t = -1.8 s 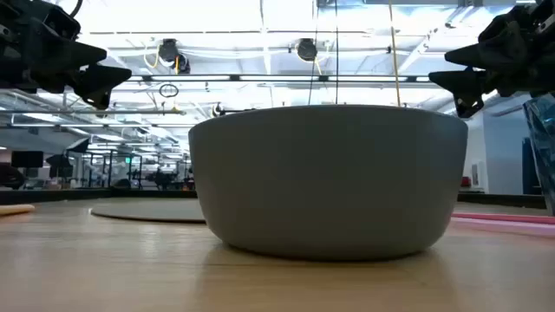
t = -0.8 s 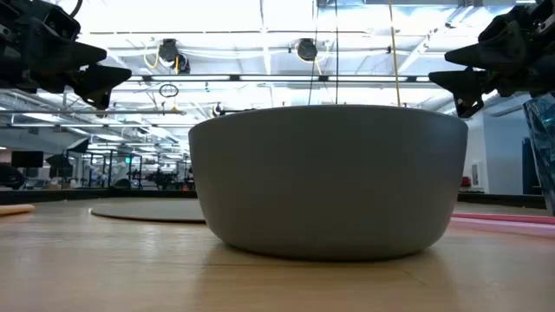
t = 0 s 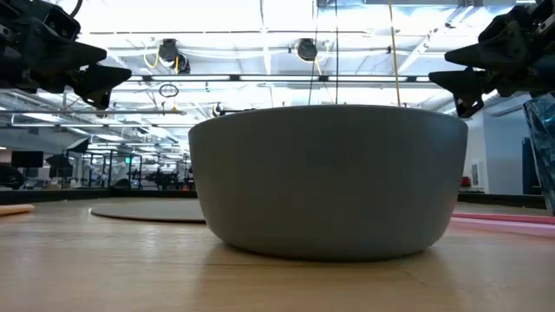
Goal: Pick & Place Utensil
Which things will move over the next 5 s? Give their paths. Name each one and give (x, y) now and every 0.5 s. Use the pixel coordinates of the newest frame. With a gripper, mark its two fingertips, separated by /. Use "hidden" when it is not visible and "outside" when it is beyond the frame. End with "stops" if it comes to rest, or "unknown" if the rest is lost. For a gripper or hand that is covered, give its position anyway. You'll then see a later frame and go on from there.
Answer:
robot's left gripper: (128, 72)/(104, 53) (128, 72)/(104, 53) (128, 72)/(104, 53) (127, 12)/outside outside (137, 45)/(130, 16) (138, 45)/(129, 16) (138, 43)/(129, 12) (137, 33)/(123, 0) (153, 46)/(145, 15) (154, 49)/(148, 19)
robot's right gripper: (443, 67)/(429, 84) (442, 61)/(429, 79) (435, 43)/(424, 64) (445, 6)/(431, 32) outside/(436, 19) outside/(437, 8) outside outside outside outside outside

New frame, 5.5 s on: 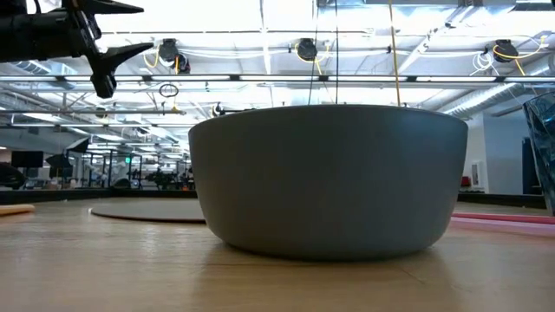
gray bowl: (328, 180) (328, 180) (328, 180) (328, 180) (328, 180) (331, 181) (334, 145) (306, 69) (291, 73) (281, 100) (287, 154)
robot's left gripper: (152, 42)/(142, 9) (147, 31)/outside (144, 30)/outside (145, 32)/outside (145, 32)/outside (145, 33)/outside (145, 33)/outside (146, 36)/outside (146, 36)/outside (150, 44)/(139, 10) (150, 56)/(141, 22)
robot's right gripper: outside (296, 88)/(303, 108) (306, 114)/(312, 130) (319, 145)/(324, 159) (335, 165)/(340, 176) (339, 168)/(341, 173) (339, 170)/(339, 171) (320, 123)/(320, 123) (326, 62)/(326, 62) (313, 102)/(313, 102) (319, 158)/(319, 158)

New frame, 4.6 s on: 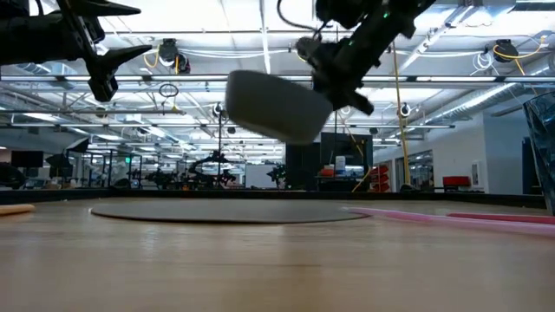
gray bowl: (278, 107) (289, 157) (291, 165) (286, 170) (289, 184) stops
robot's left gripper: (150, 45)/(139, 11) (150, 58)/(141, 24) (150, 58)/(142, 25) (151, 59)/(143, 26) (151, 59)/(142, 26) (150, 74)/(144, 40) (186, 74)/(191, 46) (234, 126)/(250, 108) (240, 161)/(258, 150) (237, 175)/(255, 167) (238, 181)/(251, 175)
robot's right gripper: (305, 121)/(305, 121) (325, 161)/(325, 161) (321, 158)/(321, 158) (323, 174)/(323, 174) (319, 173)/(321, 174) (312, 158)/(322, 162) (324, 67)/(330, 76) (386, 7)/(387, 20) (397, 12)/(397, 26) (387, 9)/(387, 24) (387, 8)/(387, 23)

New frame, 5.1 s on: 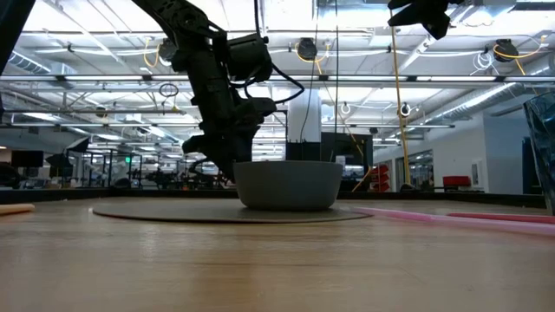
gray bowl: (288, 185) (272, 179) (238, 176) (214, 179) (205, 182) stops
robot's left gripper: (239, 181)/(249, 176) (241, 179)/(241, 179) (214, 171)/(214, 170) (184, 161)/(184, 161) (180, 176)/(181, 176) (183, 176)/(188, 175) (187, 141)/(200, 135) (112, 98)/(128, 89) (34, 105)/(66, 100) outside/(39, 163) outside/(19, 186)
robot's right gripper: (387, 8)/(387, 23) (387, 8)/(387, 23) (387, 8)/(387, 23) (386, 5)/(385, 21) (385, 5)/(385, 21) (385, 5)/(385, 21) (385, 5)/(385, 21) (384, 2)/(384, 18) outside/(385, 9) outside/(384, 9) outside/(386, 5)

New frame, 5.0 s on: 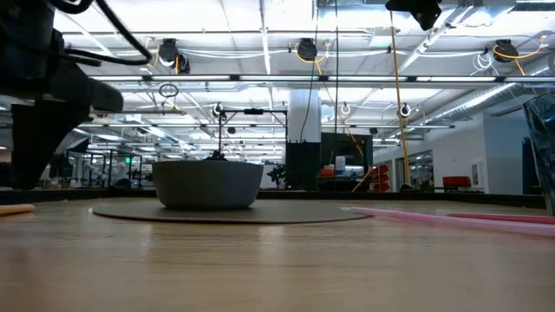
wooden spoon: (7, 210) (7, 210) (9, 210) (11, 210) (13, 211) (13, 211) (23, 191) (67, 102) (141, 90) (177, 109) (203, 134)
robot's left gripper: outside/(19, 186) outside outside outside outside outside outside (78, 108)/(83, 107) (157, 81)/(160, 79) (204, 95)/(207, 94) (221, 130)/(224, 129)
robot's right gripper: outside/(386, 5) outside/(386, 6) outside/(386, 6) outside/(386, 6) outside/(386, 6) outside/(386, 6) outside/(386, 6) outside/(386, 6) outside/(384, 8) outside/(371, 1) outside/(369, 5)

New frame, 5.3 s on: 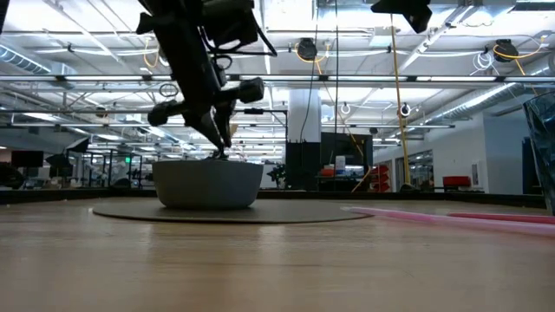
wooden spoon: (219, 148) (217, 156) (216, 162) (215, 170) (216, 176) stops
robot's left gripper: (226, 146)/(229, 146) (219, 161)/(224, 160) (214, 164)/(218, 163) (213, 177)/(218, 177) (216, 180)/(221, 179) (210, 181)/(227, 178) (222, 131)/(242, 125) outside outside (168, 2)/outside (167, 2)/outside
robot's right gripper: outside/(371, 9) outside/(372, 11) outside/(373, 12) outside/(373, 13) outside/(374, 14) outside/(374, 14) outside/(374, 14) outside (339, 37)/(345, 54) (392, 115)/(403, 124) (447, 166)/(452, 166)

